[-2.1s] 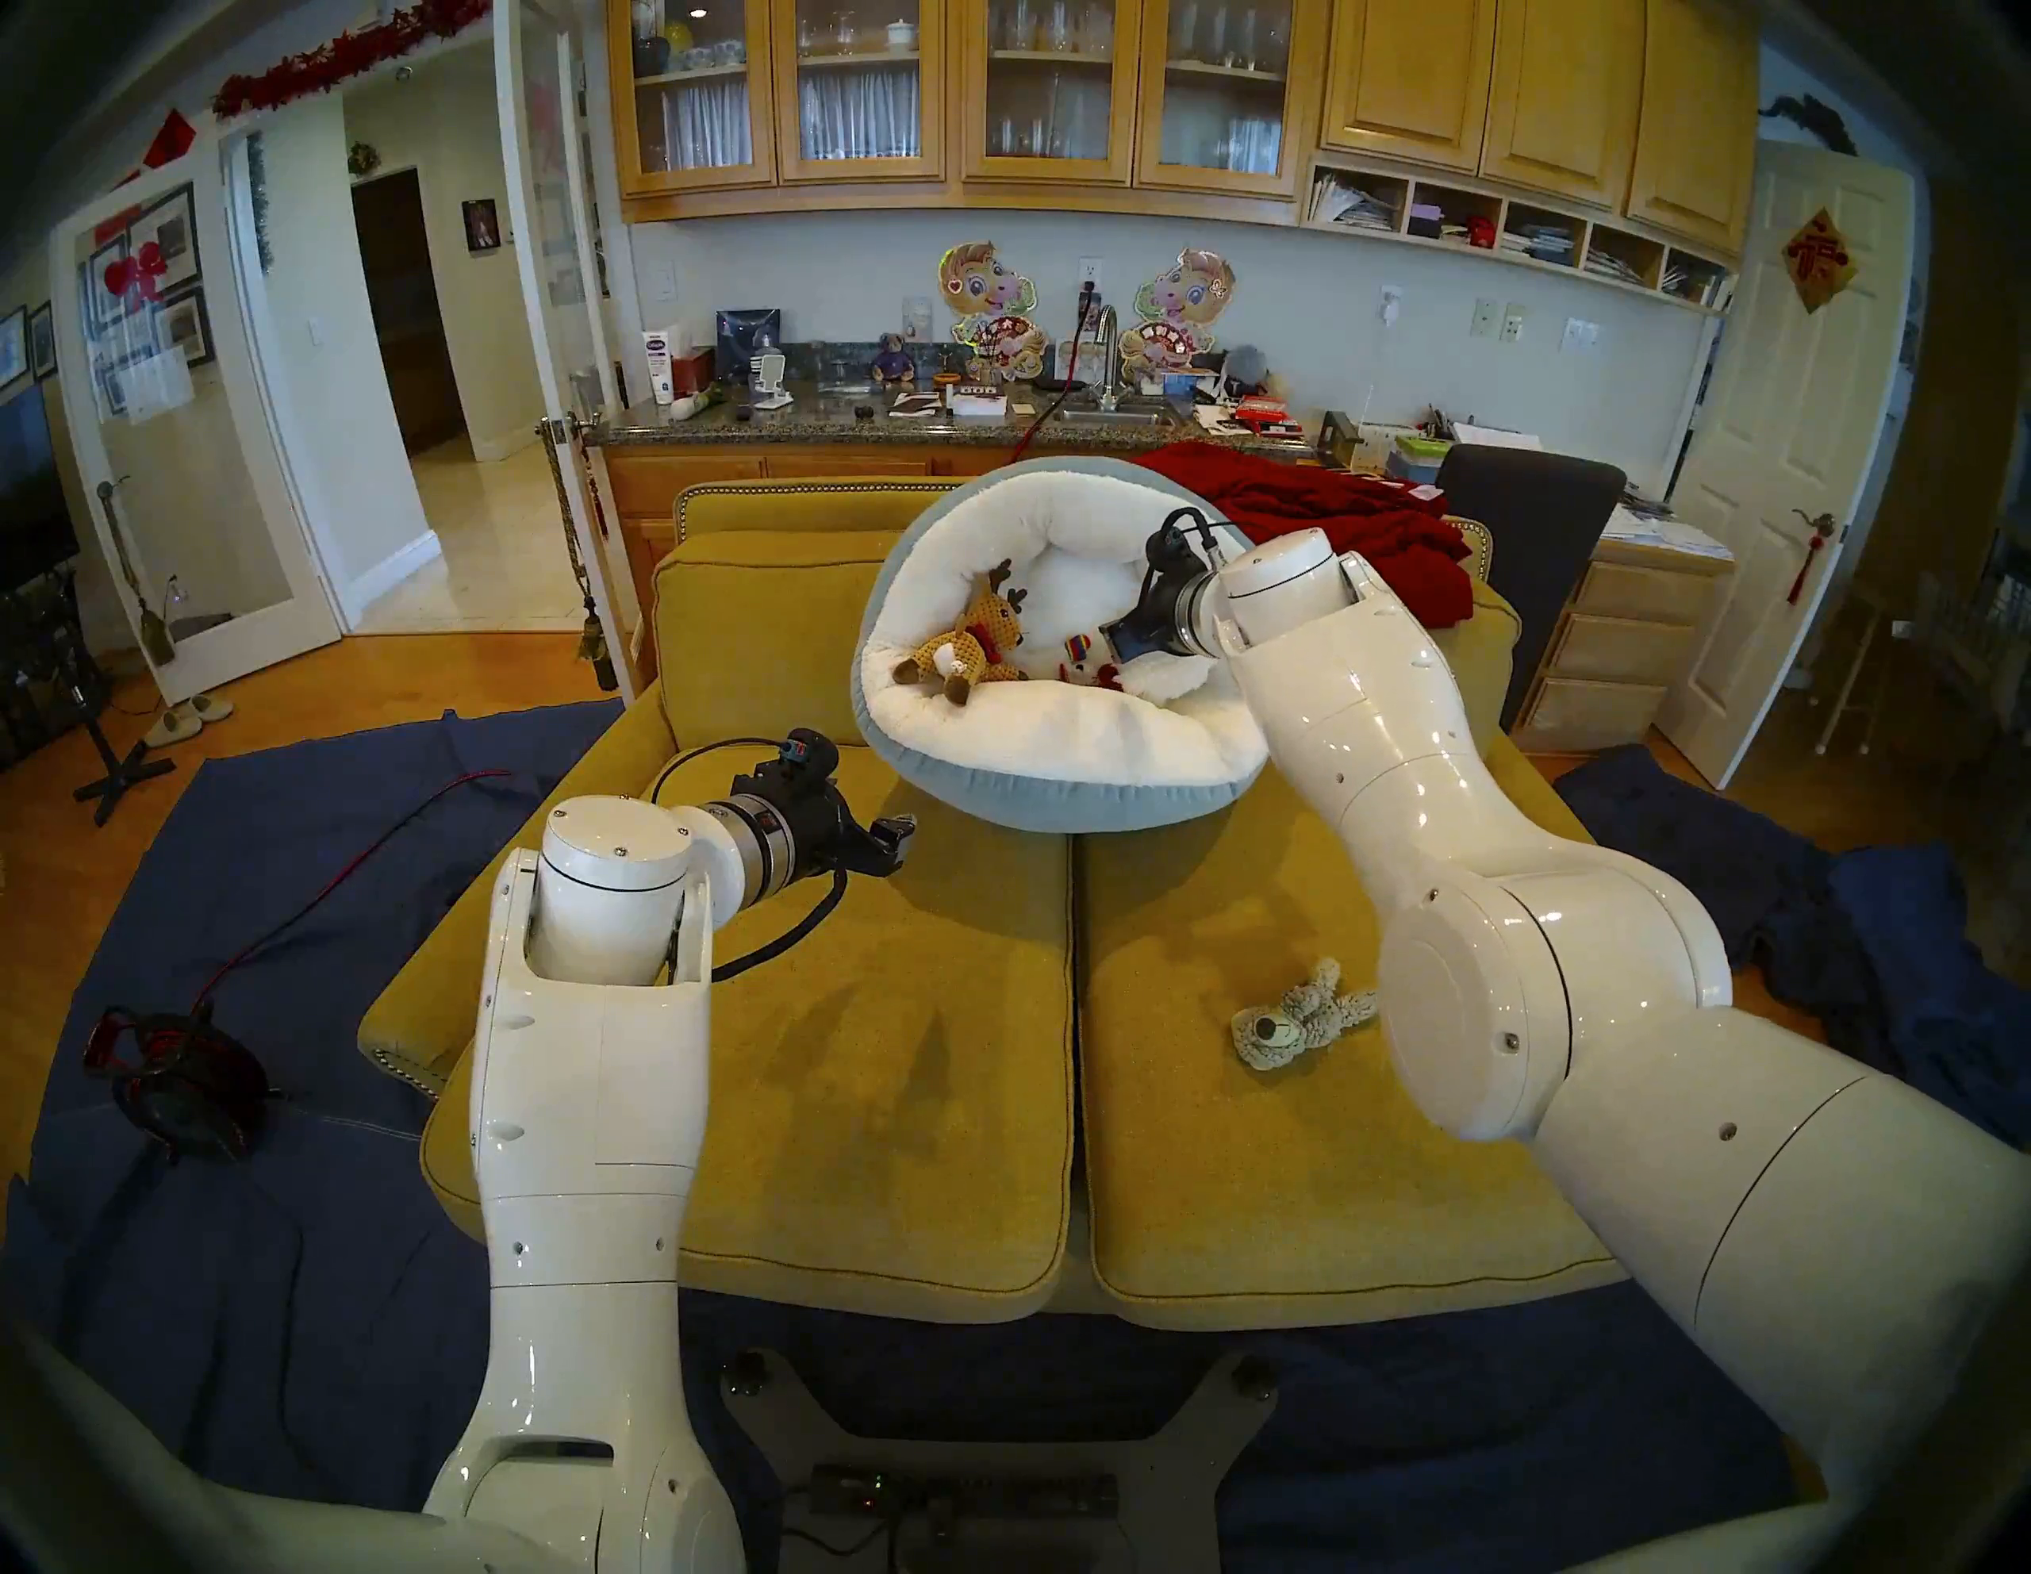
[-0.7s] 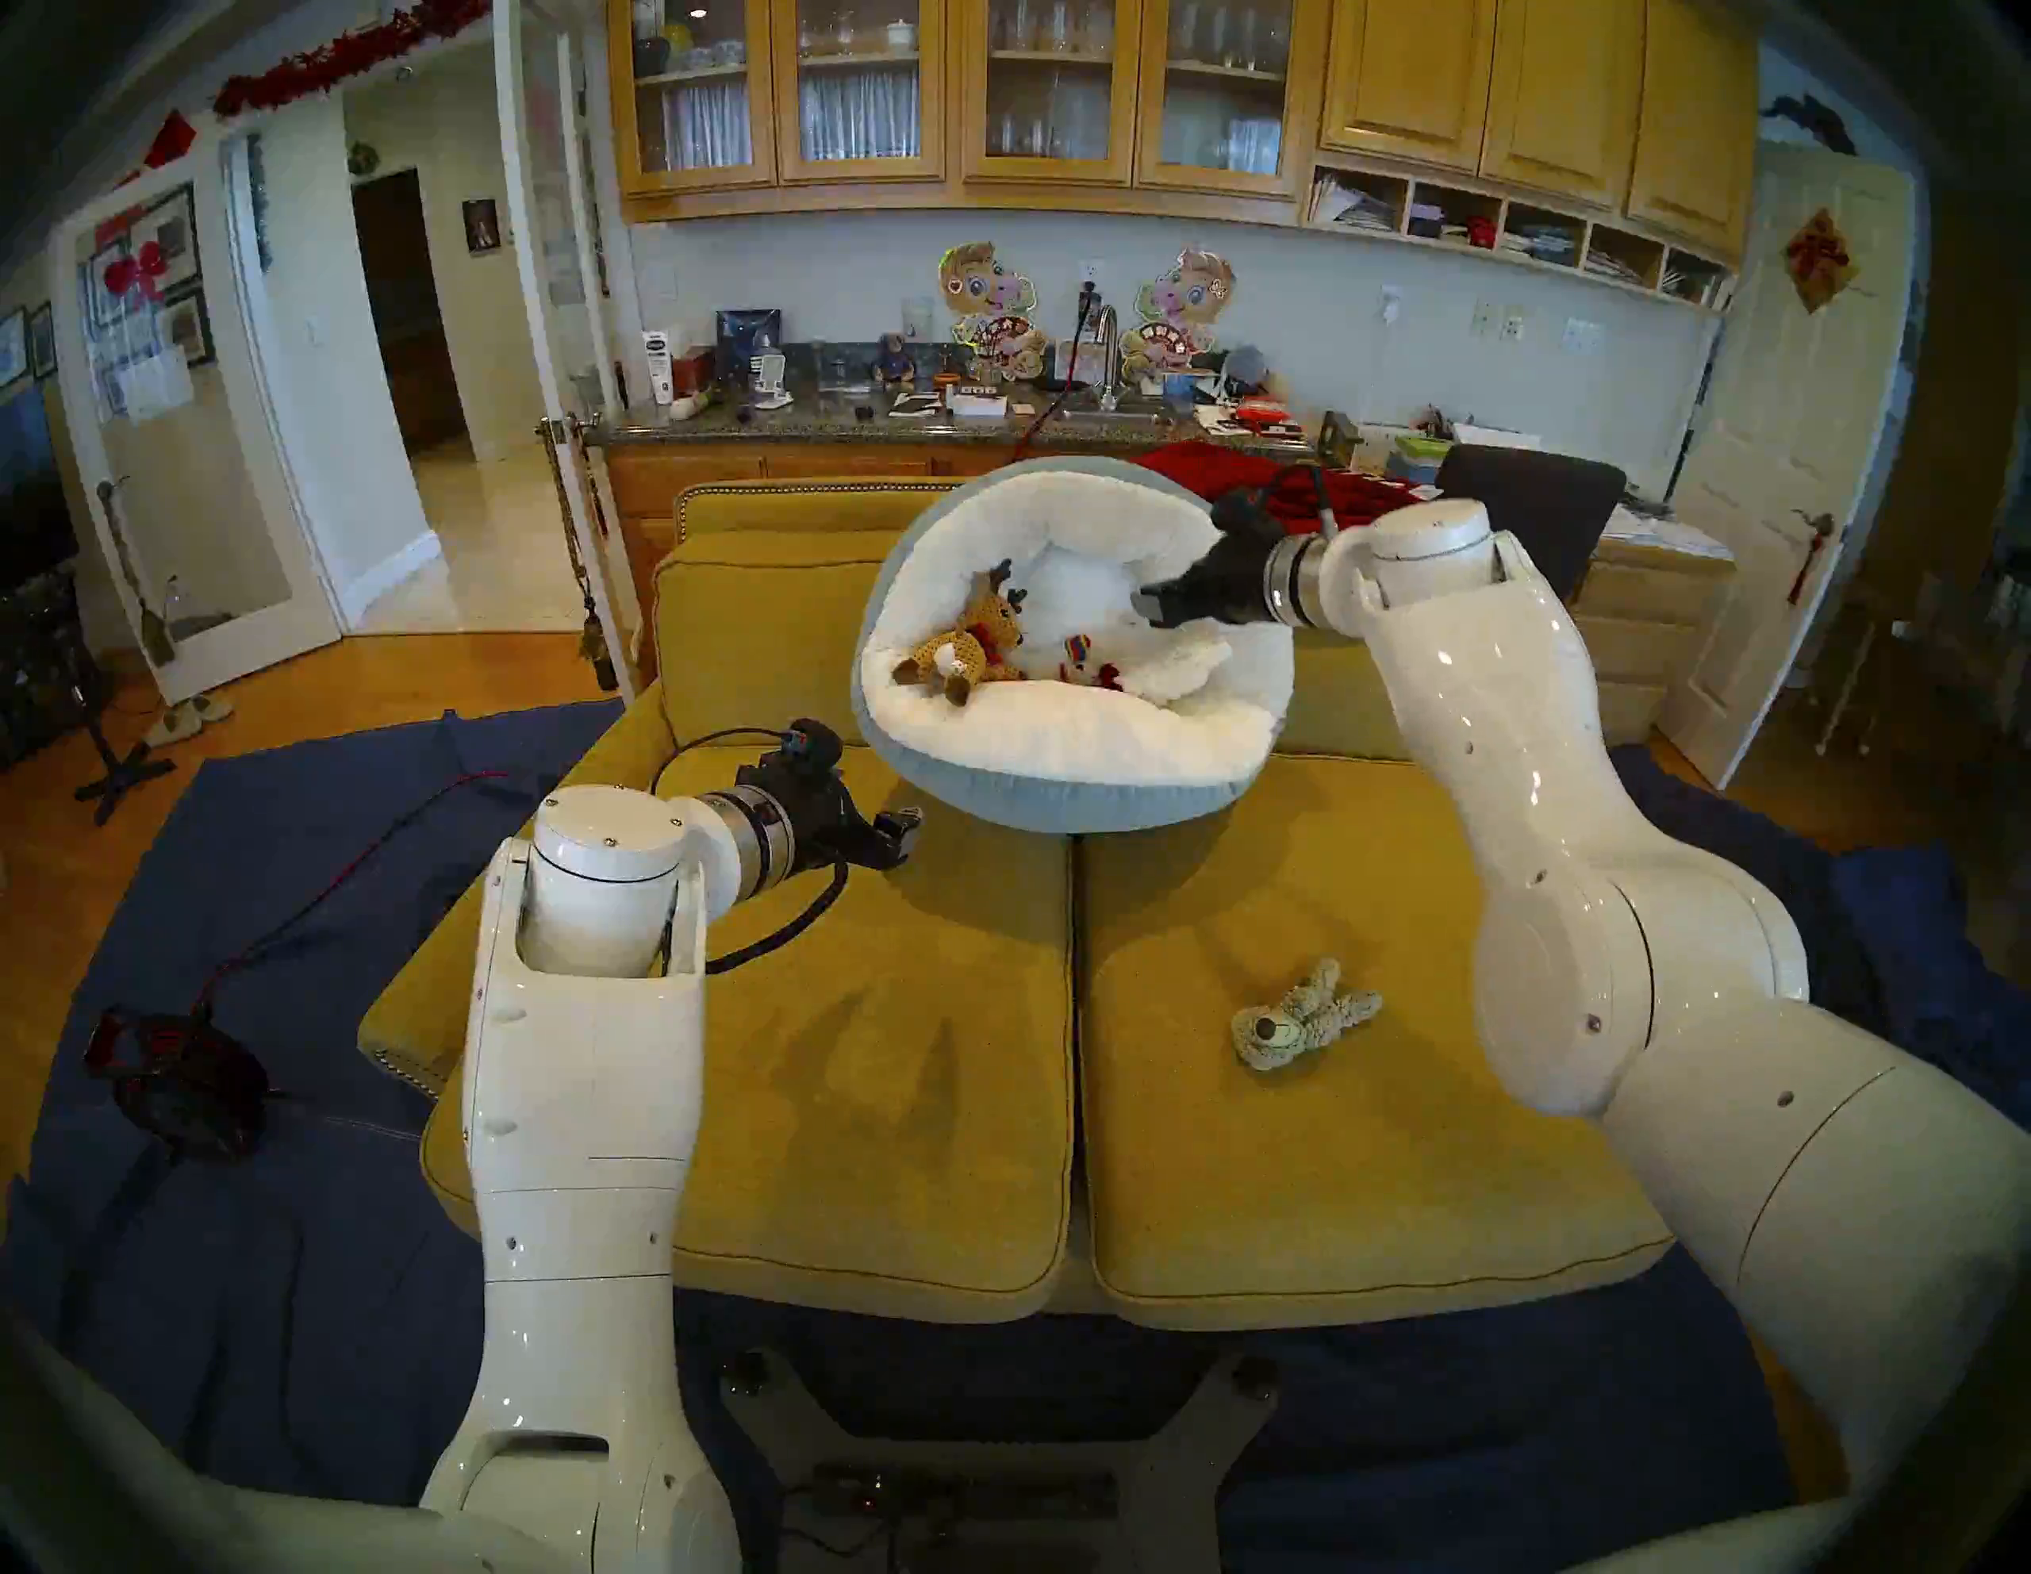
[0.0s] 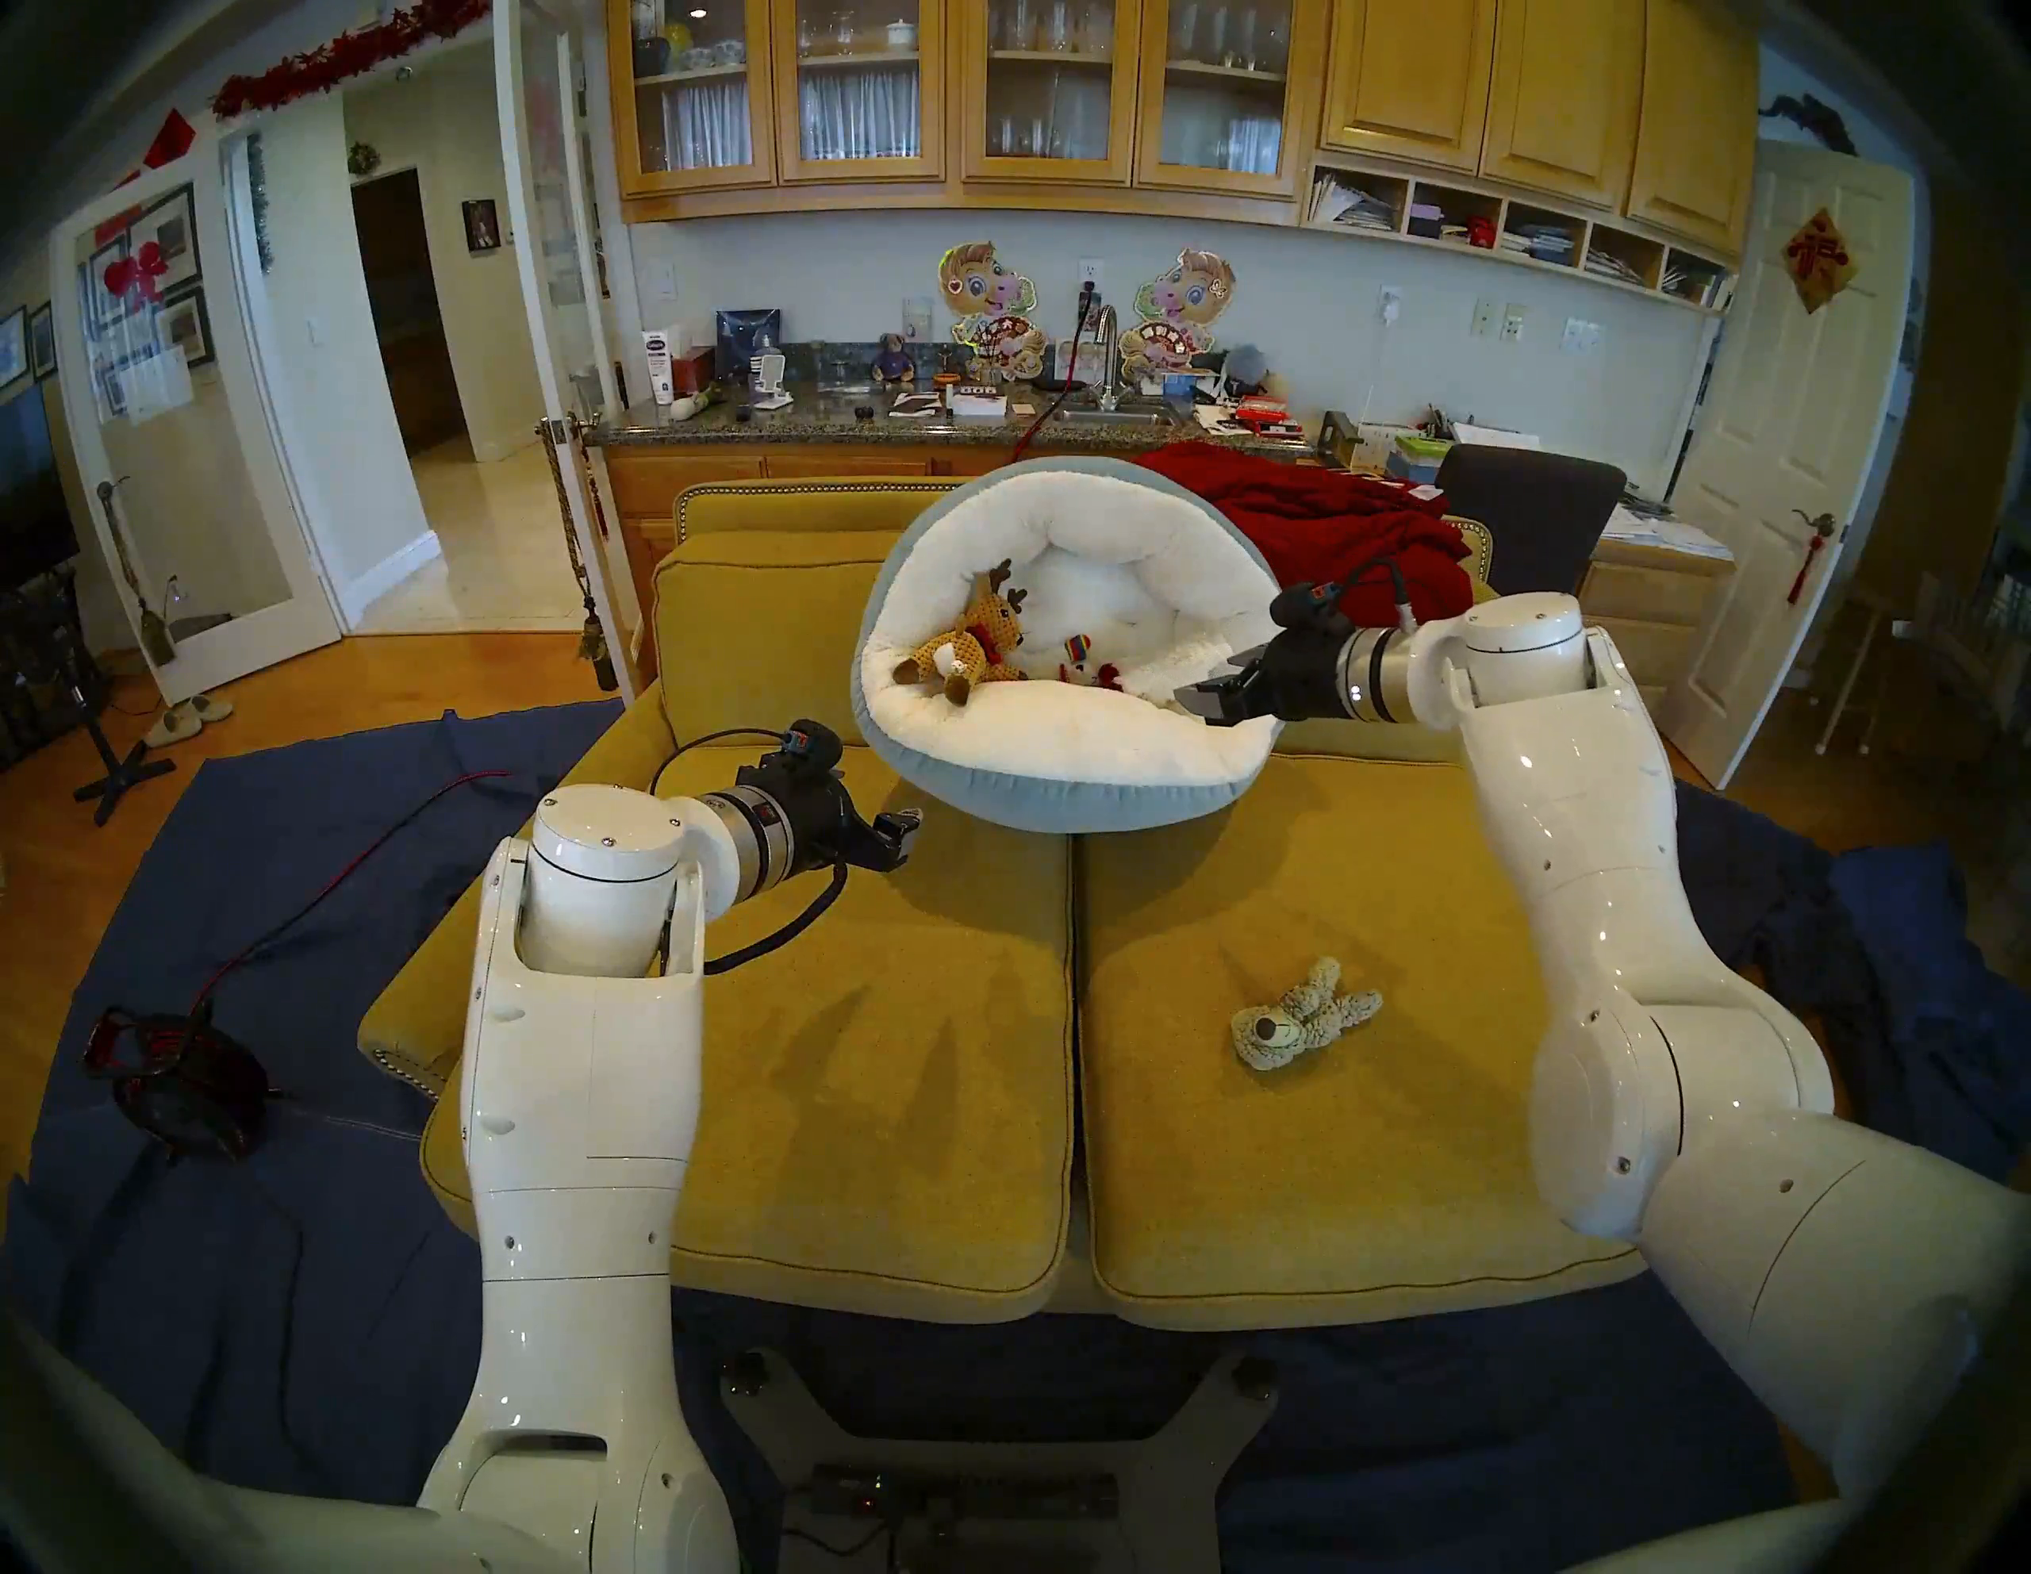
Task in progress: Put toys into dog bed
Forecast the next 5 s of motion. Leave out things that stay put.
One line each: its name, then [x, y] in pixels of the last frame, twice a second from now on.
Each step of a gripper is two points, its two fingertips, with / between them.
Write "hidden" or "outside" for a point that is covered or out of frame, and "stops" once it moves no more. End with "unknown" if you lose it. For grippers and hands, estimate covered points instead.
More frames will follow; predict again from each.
robot's right gripper: [1260, 660]/[1209, 690] [1293, 734]/[1248, 769] [1346, 776]/[1303, 815] [1392, 790]/[1346, 833] [1422, 792]/[1367, 836] [1445, 837]/[1379, 877] [1384, 890]/[1322, 935] [1348, 940]/[1292, 985] [1333, 957]/[1279, 1002] [1346, 972]/[1293, 1018] [1351, 1004]/[1299, 1049]

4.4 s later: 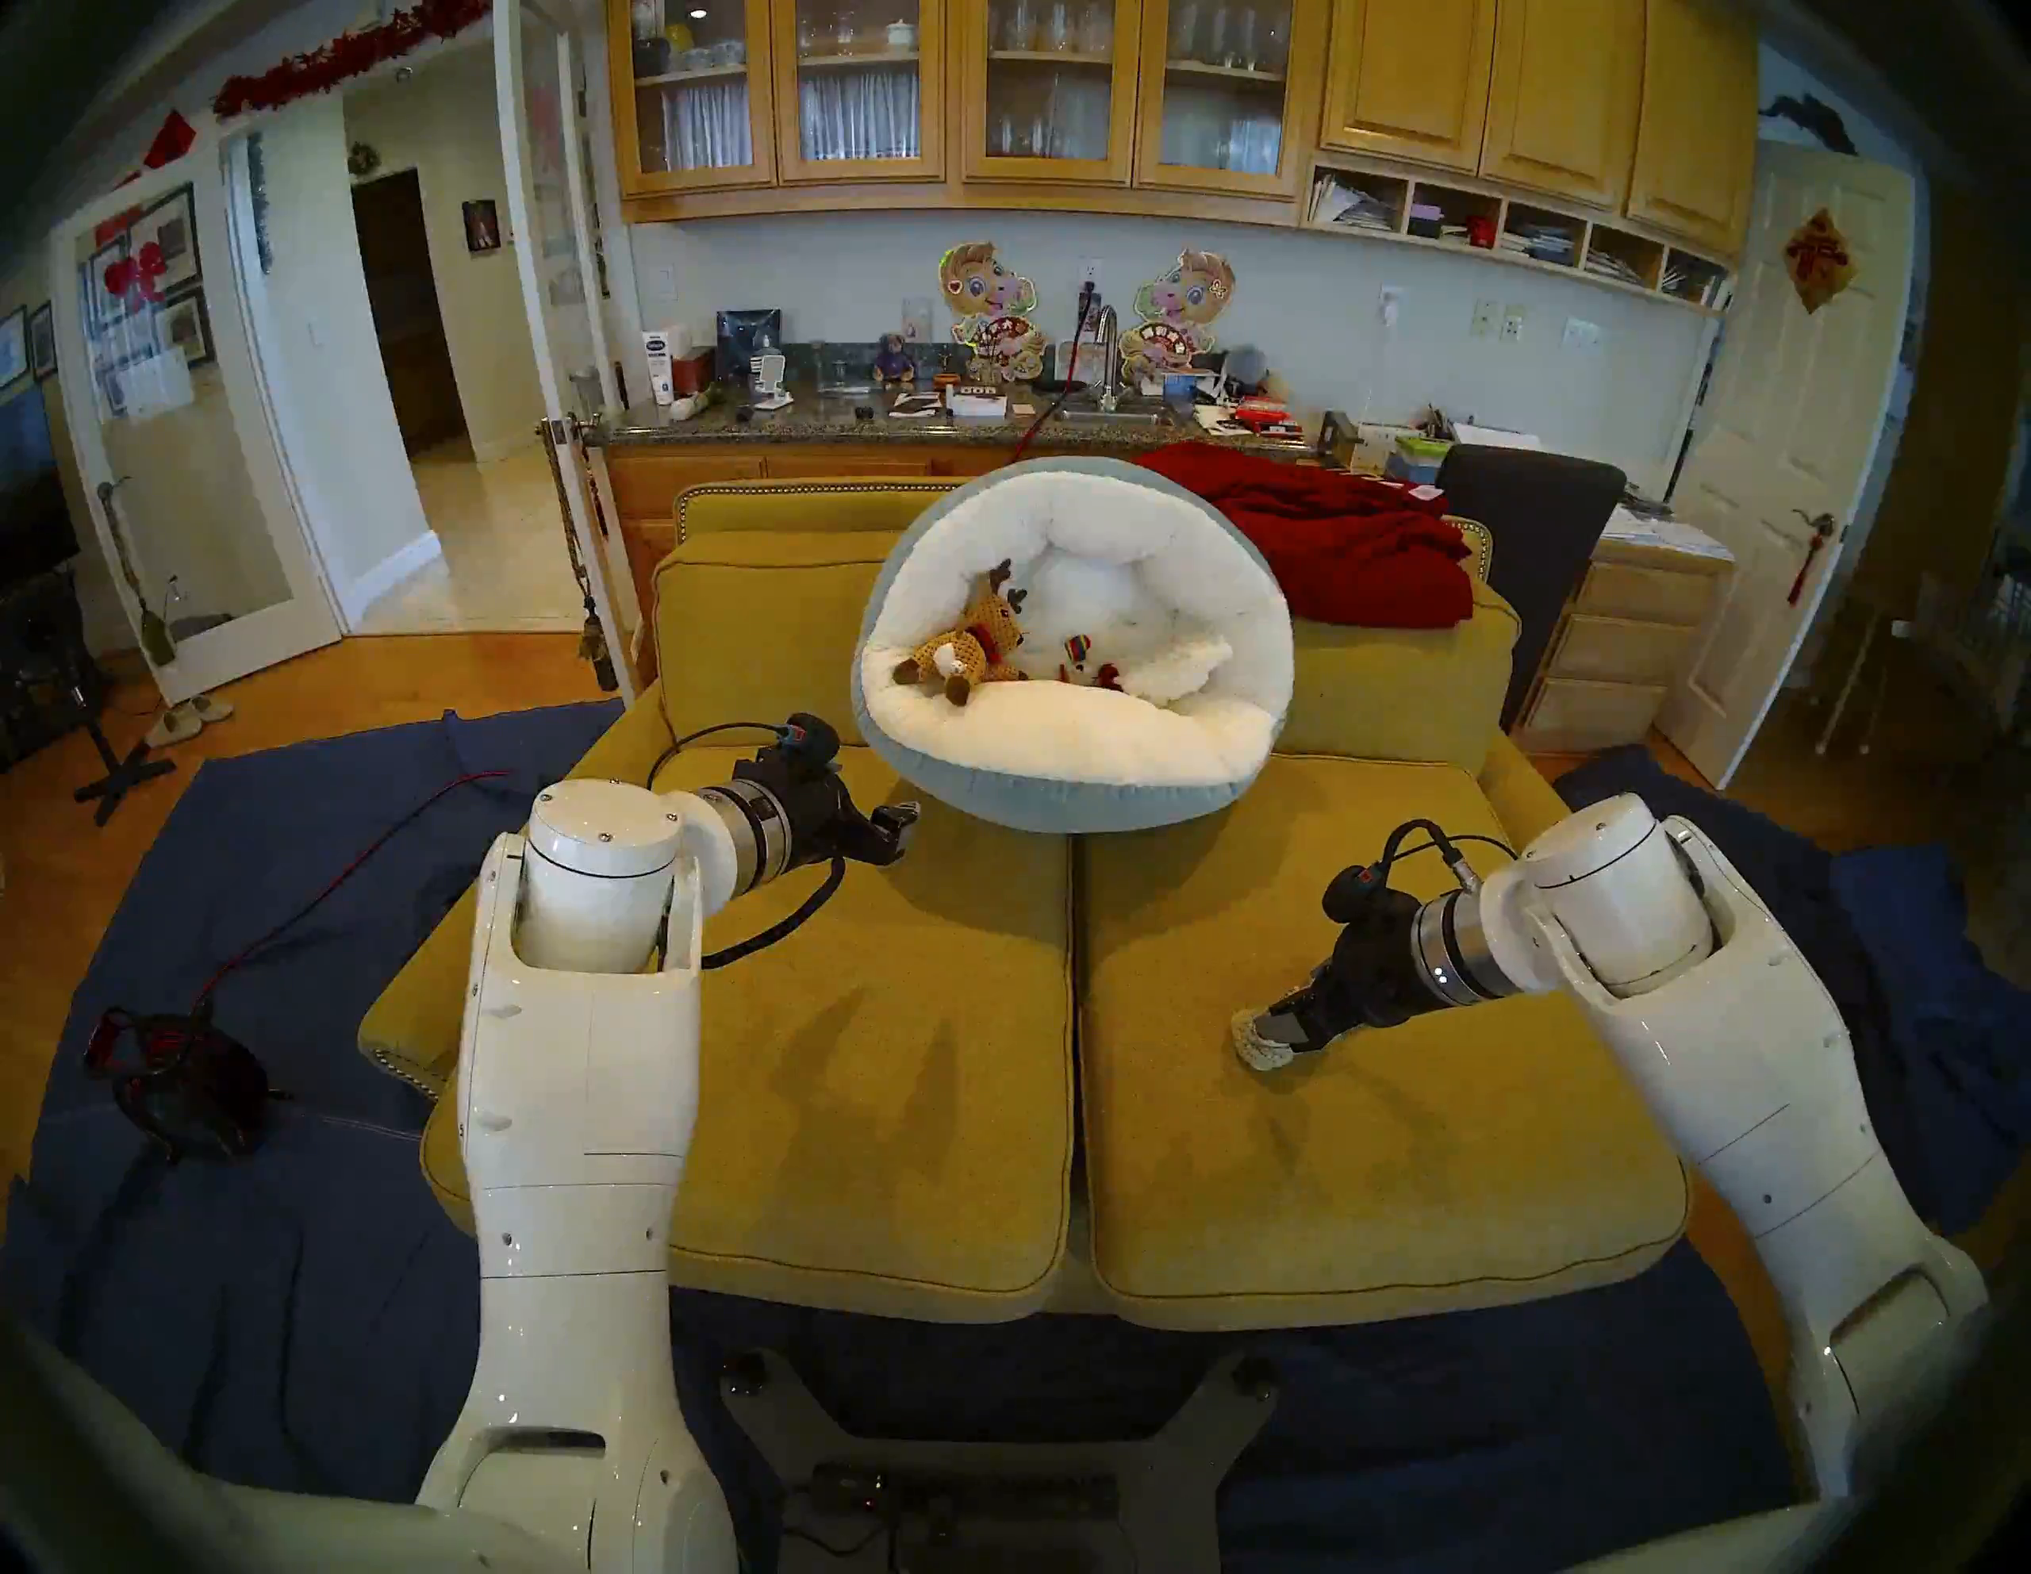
small gray-green plush toy: [1304, 1019] [1299, 1019] [1294, 1019] [1286, 987] [1271, 906] [1256, 826] [1229, 756] [1215, 716] [1198, 683] [1177, 666] [1148, 659]
robot's right gripper: [1342, 967]/[1289, 1014] [1351, 999]/[1299, 1044] [1346, 1012]/[1293, 1055] [1317, 1016]/[1316, 1018] [1349, 928]/[1347, 930] [1326, 832]/[1325, 833] [1258, 772]/[1256, 774] [1244, 729]/[1243, 730] [1227, 694]/[1225, 694] [1212, 669]/[1211, 670] [1177, 674]/[1175, 675]

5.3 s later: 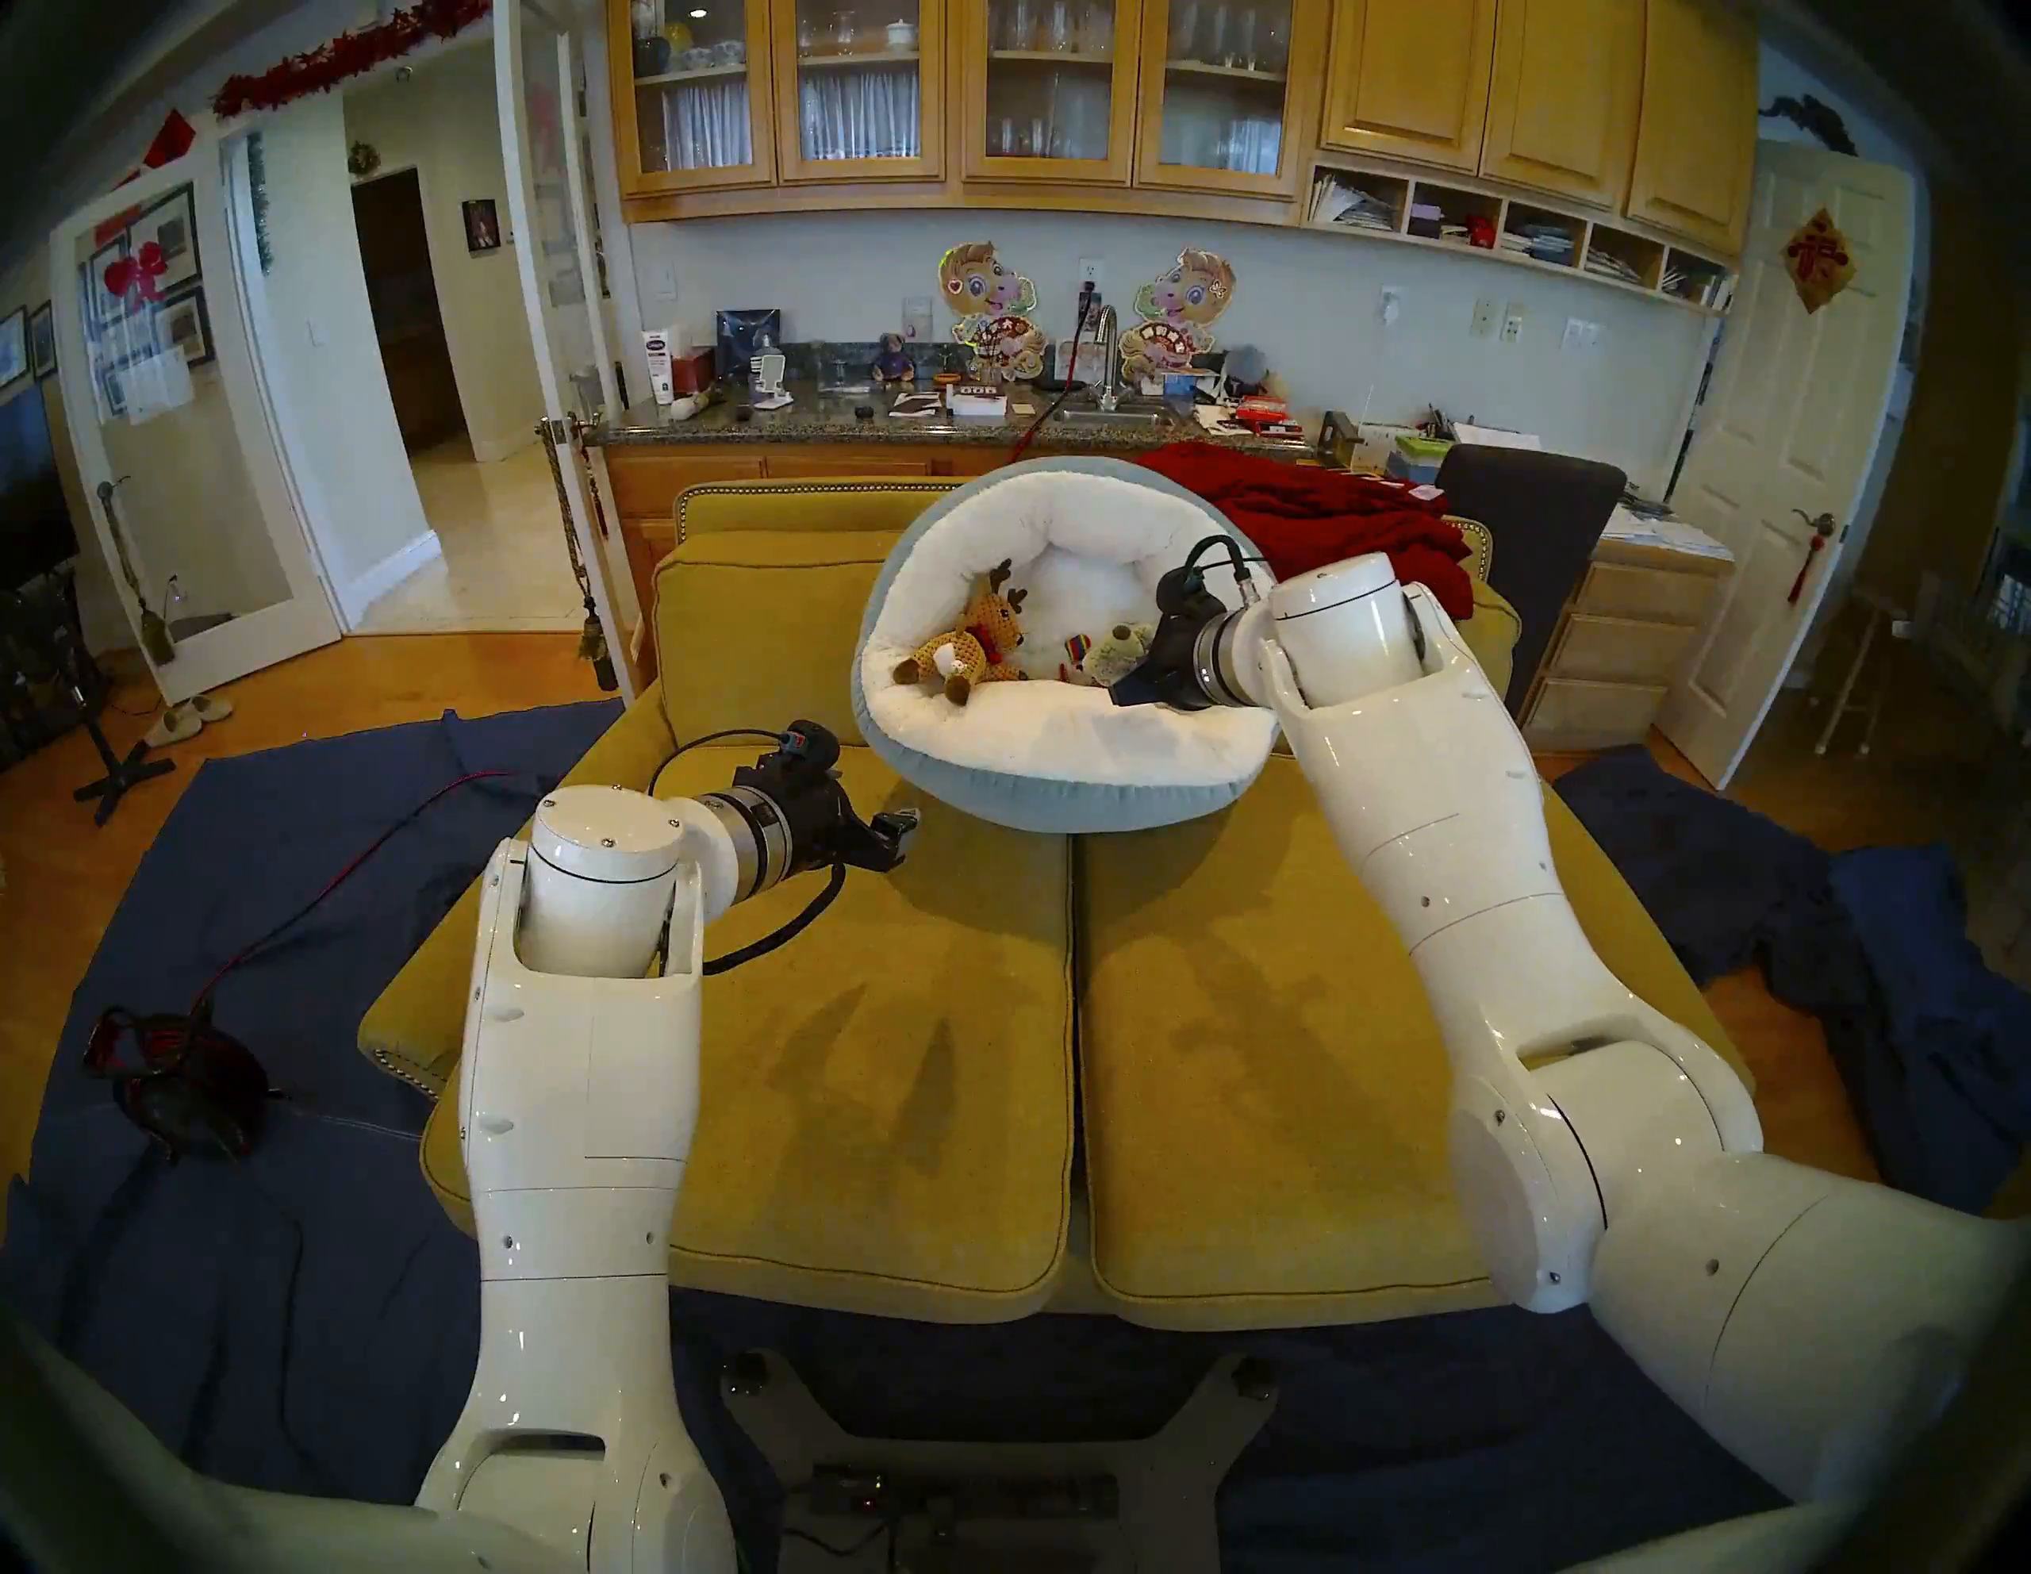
robot's right gripper: [1156, 666]/[1154, 667] [1152, 674]/[1150, 674] [1140, 665]/[1138, 665] [1121, 660]/[1119, 661] [1120, 653]/[1100, 662] [1145, 607]/[1079, 635] [1143, 596]/[1080, 625] [1161, 561]/[1102, 592] [1201, 597]/[1142, 625] [1245, 606]/[1186, 631] [1304, 648]/[1245, 669]

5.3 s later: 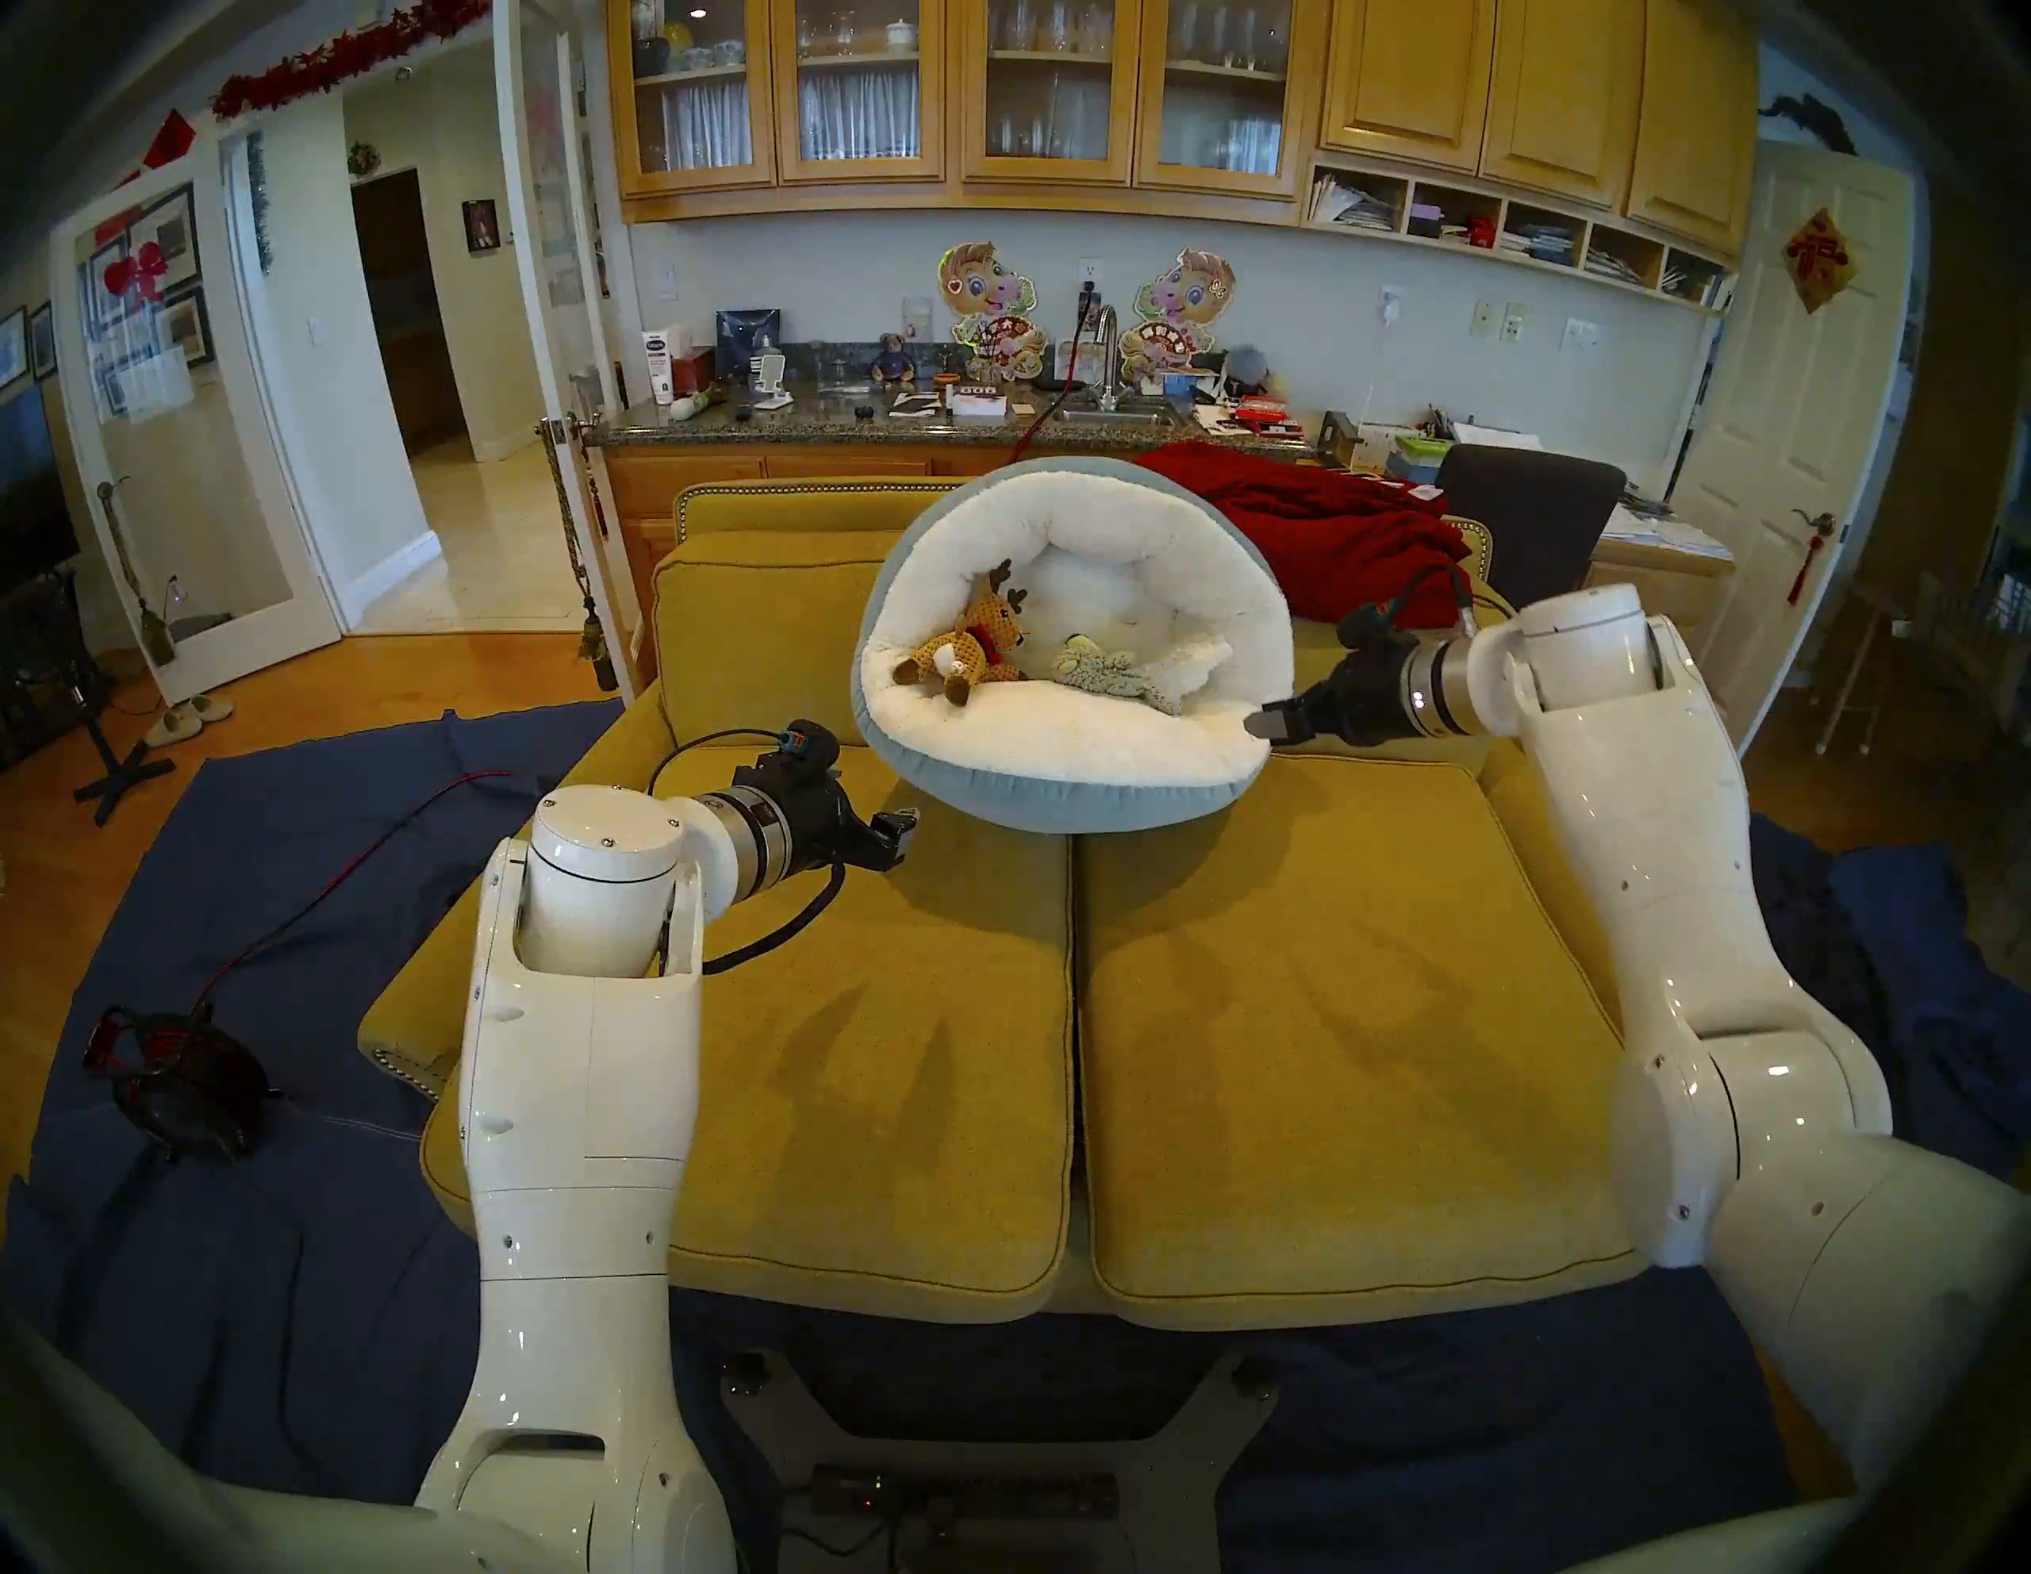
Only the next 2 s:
robot's right gripper: [1333, 698]/[1277, 717] [1349, 736]/[1298, 756] [1332, 740]/[1281, 766] [1322, 738]/[1255, 763] [1321, 727]/[1248, 749]

